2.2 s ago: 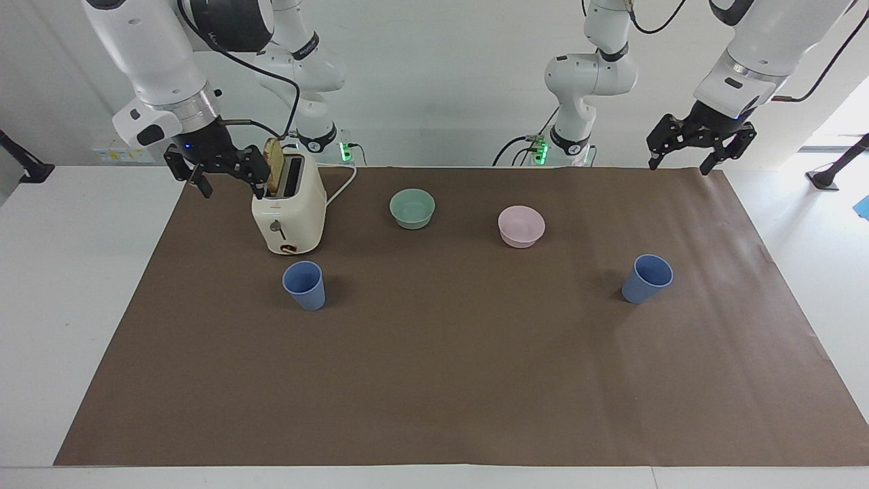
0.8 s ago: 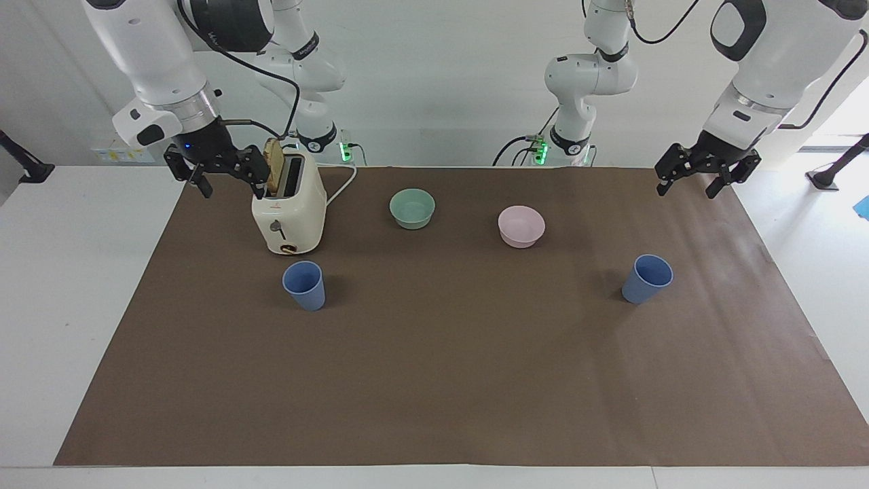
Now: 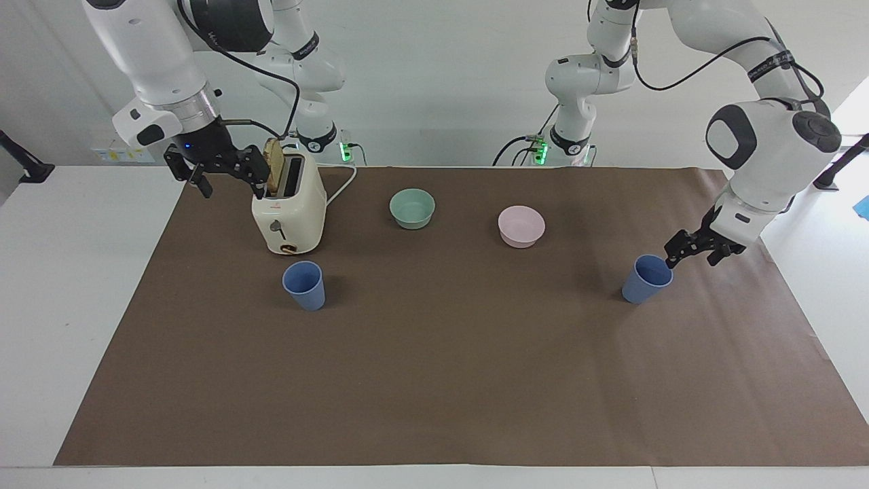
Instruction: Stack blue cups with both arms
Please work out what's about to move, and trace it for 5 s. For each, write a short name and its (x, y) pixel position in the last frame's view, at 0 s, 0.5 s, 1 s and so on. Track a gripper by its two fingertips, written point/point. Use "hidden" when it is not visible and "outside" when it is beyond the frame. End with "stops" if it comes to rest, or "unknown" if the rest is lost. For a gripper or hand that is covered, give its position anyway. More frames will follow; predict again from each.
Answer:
blue cup: (646, 278) (646, 278) (647, 279) (650, 283) (626, 283) (551, 278) (481, 274) (460, 283) stops
robot's left gripper: (673, 265)/(712, 262) (659, 274)/(695, 271) (657, 277)/(678, 275) (670, 280)/(672, 280) (661, 280)/(662, 280) (561, 268)/(562, 267) (497, 272)/(499, 272) (475, 280)/(477, 280) (468, 285)/(475, 284) (496, 278)/(533, 272) (580, 257)/(621, 253)

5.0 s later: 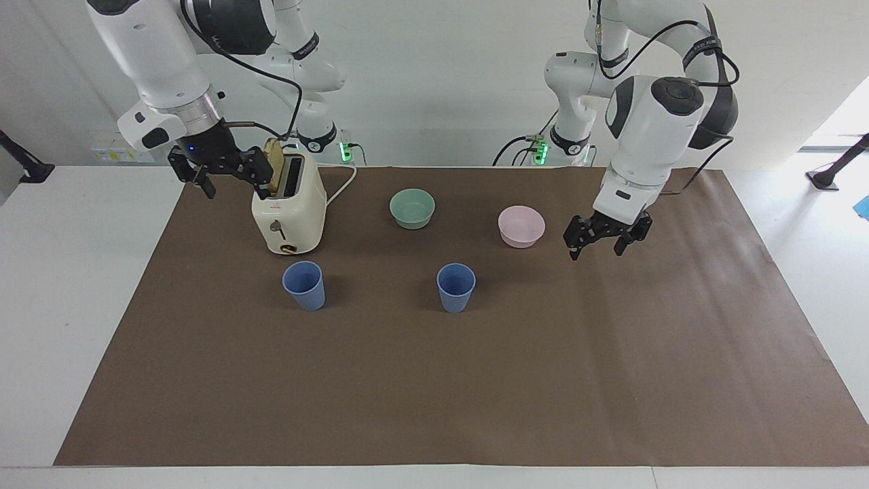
blue cup: (304, 285) (304, 285) (304, 285) (304, 285) (305, 285) (321, 276) (371, 254) (427, 238) (453, 240) (456, 254) (457, 262)
robot's left gripper: (575, 258)/(616, 254) (628, 240)/(671, 241) (642, 210)/(688, 214) (654, 174)/(702, 178) (657, 164)/(707, 168) (659, 156)/(709, 160) stops
robot's right gripper: (215, 195)/(262, 197) (239, 238)/(281, 239) (261, 263)/(301, 263) (269, 274)/(307, 275) (286, 278)/(296, 278) (297, 275)/(299, 275) (351, 247)/(354, 247) (408, 231)/(411, 231) (437, 240)/(439, 240) (436, 250)/(438, 250) (436, 258)/(438, 258)

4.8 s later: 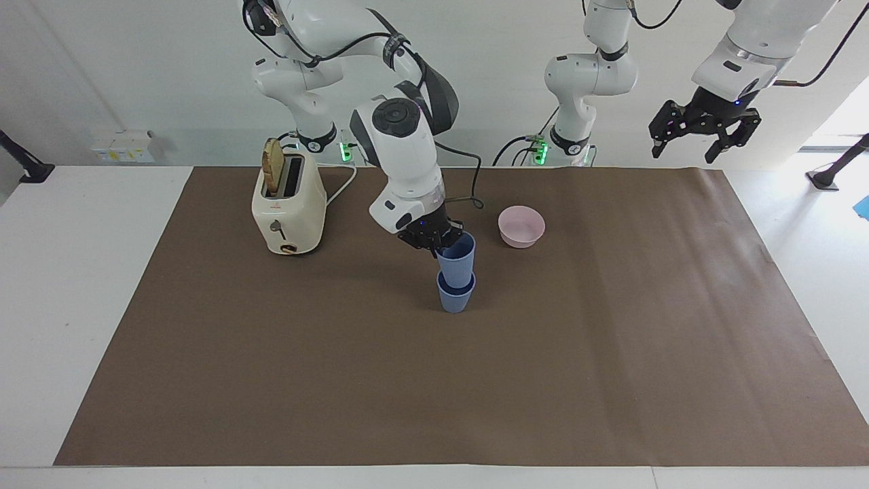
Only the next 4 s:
blue cup: (456, 259) (458, 267) (458, 279) stops
robot's right gripper: (436, 255)/(438, 255) (438, 264)/(440, 264) (431, 268)/(446, 268) (415, 267)/(453, 267) (360, 237)/(404, 238) (274, 212)/(322, 210) (240, 187)/(289, 184) (241, 193)/(290, 190) (229, 193)/(278, 192)

